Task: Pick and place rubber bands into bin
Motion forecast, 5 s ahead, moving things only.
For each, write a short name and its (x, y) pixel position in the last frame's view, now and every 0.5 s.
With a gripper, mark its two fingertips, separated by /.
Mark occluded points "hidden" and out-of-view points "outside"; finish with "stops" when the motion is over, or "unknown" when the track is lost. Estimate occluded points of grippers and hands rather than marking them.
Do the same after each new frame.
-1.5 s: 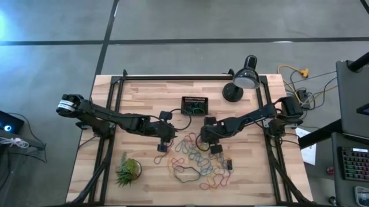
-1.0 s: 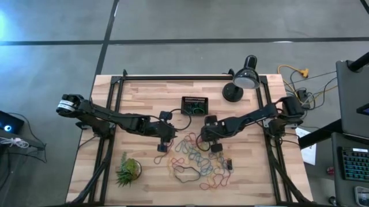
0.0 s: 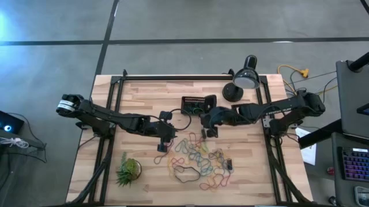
red rubber band: (205, 128) (200, 119) (195, 110) (193, 108) stops
robot's right gripper: (197, 113)/(197, 113) (196, 93)/(196, 93) (195, 96)/(195, 96) (193, 104)/(193, 102) (195, 106)/(195, 101) (205, 128)/(203, 123) (210, 130)/(208, 127) (207, 133)/(206, 130) (207, 133)/(205, 130) (204, 135)/(202, 132) (202, 135)/(200, 132)

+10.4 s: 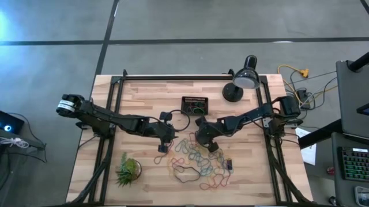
robot's right gripper: (197, 138)/(197, 137) (196, 139)/(196, 138) (200, 135)/(200, 134) (203, 133)/(202, 129) (206, 139)/(204, 135) (203, 141)/(202, 137) stops

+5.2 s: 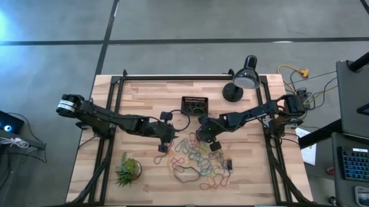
light green rubber band: (204, 146) (204, 145) (205, 144) (205, 143) hidden hidden hidden hidden hidden hidden (209, 138)
robot's right gripper: (201, 140)/(199, 137) (199, 141)/(198, 138) (199, 138)/(199, 138) (200, 137)/(200, 137) (205, 134)/(205, 134) (205, 135)/(204, 132) (205, 135)/(204, 133) (205, 136)/(205, 134) (205, 135)/(205, 134) (205, 135)/(205, 134) (204, 132)/(204, 132)

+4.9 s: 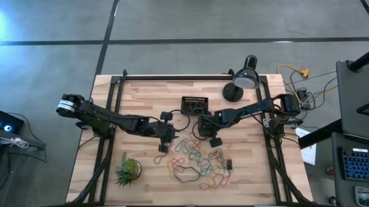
robot's left gripper: (179, 132)/(179, 136) (179, 132)/(179, 136) (179, 132)/(179, 136) (179, 132)/(179, 136) (179, 132)/(178, 136) (170, 137)/(170, 140) (169, 138)/(168, 142) (170, 139)/(169, 142) (170, 140)/(170, 140) (171, 135)/(171, 135) (170, 141)/(170, 141)
robot's right gripper: (205, 134)/(205, 133) (203, 122)/(203, 122) (197, 104)/(197, 104) (198, 105)/(198, 103) (200, 110)/(200, 105) (205, 132)/(203, 129) (209, 144)/(208, 142) stops

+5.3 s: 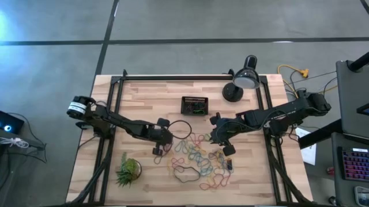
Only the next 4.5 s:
robot's left gripper: (170, 139)/(170, 139) (172, 139)/(172, 139) (175, 122)/(175, 122) (166, 106)/(167, 106) (174, 119)/(174, 122) (171, 134)/(171, 137) (171, 138)/(170, 141) (178, 143)/(177, 146) (184, 138)/(184, 141) (186, 126)/(186, 130)
robot's right gripper: (211, 143)/(210, 141) (211, 143)/(211, 141) (211, 143)/(210, 141) (212, 144)/(211, 142) (212, 144)/(211, 142) (212, 144)/(212, 142) (212, 144)/(211, 142) (211, 144)/(210, 142) (211, 145)/(211, 142) (221, 123)/(222, 121)

